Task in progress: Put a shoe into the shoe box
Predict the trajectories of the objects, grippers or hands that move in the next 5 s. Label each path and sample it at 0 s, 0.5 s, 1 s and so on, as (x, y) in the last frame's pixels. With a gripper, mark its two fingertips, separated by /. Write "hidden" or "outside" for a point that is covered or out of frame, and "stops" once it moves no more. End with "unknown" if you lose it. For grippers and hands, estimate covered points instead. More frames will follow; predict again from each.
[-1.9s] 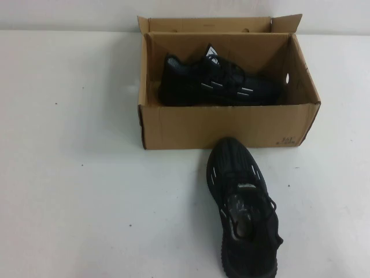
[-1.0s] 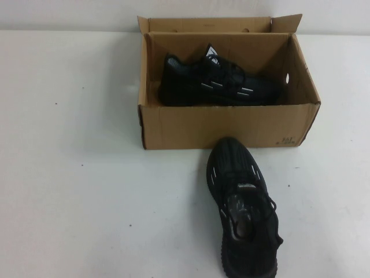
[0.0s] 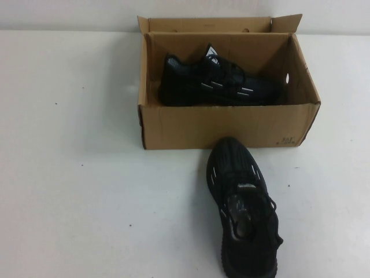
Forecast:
black sneaker: (244, 209) (244, 209) (244, 209) (244, 209) (244, 209) (244, 209) (244, 209) (232, 202) (250, 190) (267, 178) (271, 177)
robot's left gripper: outside outside outside outside outside outside outside outside (93, 226)/(93, 226) (121, 169)/(123, 167) (160, 159)/(170, 133)
robot's right gripper: outside outside outside outside (282, 191)/(282, 191) (225, 225)/(247, 215) (215, 235)/(222, 232) (237, 211)/(237, 210) (293, 186)/(293, 185) (304, 191)/(305, 190) (301, 194)/(301, 193)

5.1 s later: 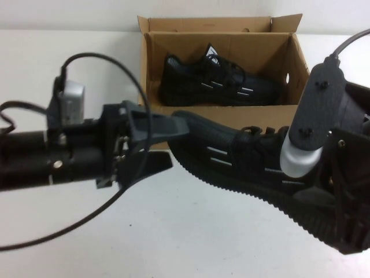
black sneaker: (271, 177) (282, 175) (285, 183) (281, 181) (279, 176) (276, 171) (269, 168) (262, 163) (307, 128) (336, 91) (355, 54)
robot's left gripper: (170, 155)/(183, 129) (209, 123)/(213, 118) (208, 126)/(212, 122) (203, 122)/(206, 118) (195, 117)/(199, 113) (203, 112)/(207, 108) (202, 112)/(206, 108) (194, 113)/(214, 95) (170, 119)/(195, 108) (124, 102)/(125, 102) (51, 91)/(51, 92)
robot's right gripper: (301, 194)/(301, 193) (299, 200)/(299, 199) (257, 222)/(287, 181) (275, 149)/(323, 150) (303, 122)/(334, 169) (292, 112)/(301, 160) (235, 122)/(241, 140) (232, 122)/(234, 128) (295, 87)/(298, 92) (318, 73)/(322, 76) (334, 34)/(341, 33)

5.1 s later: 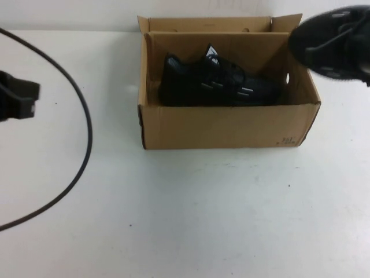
black sneaker: (358, 46) (271, 55) (236, 68) (232, 88) (238, 81) (245, 72) (243, 84) (236, 93) (230, 101) (229, 103) (231, 104)
brown cardboard shoe box: (227, 86) (227, 86) (228, 88) (228, 88) (229, 87) (229, 87) (229, 87) (228, 87) (227, 87) (231, 88) (236, 89)
robot's left gripper: (35, 87)/(35, 87) outside outside outside outside outside outside outside outside outside outside
robot's right gripper: (336, 41)/(343, 40) (225, 49)/(230, 48) (215, 49)/(218, 50) (202, 81)/(205, 83) (205, 82)/(221, 86) (221, 65)/(238, 67) (211, 71)/(226, 75) (187, 77)/(201, 83) (202, 105)/(218, 108) (224, 111)/(241, 111) (235, 74)/(250, 74)

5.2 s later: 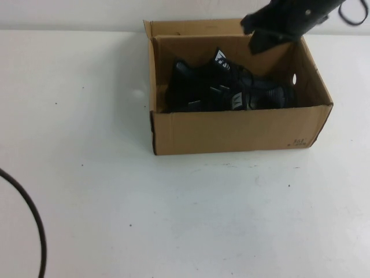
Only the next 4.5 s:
robot's right gripper: (252, 51)/(254, 50) outside outside outside outside outside outside outside outside outside

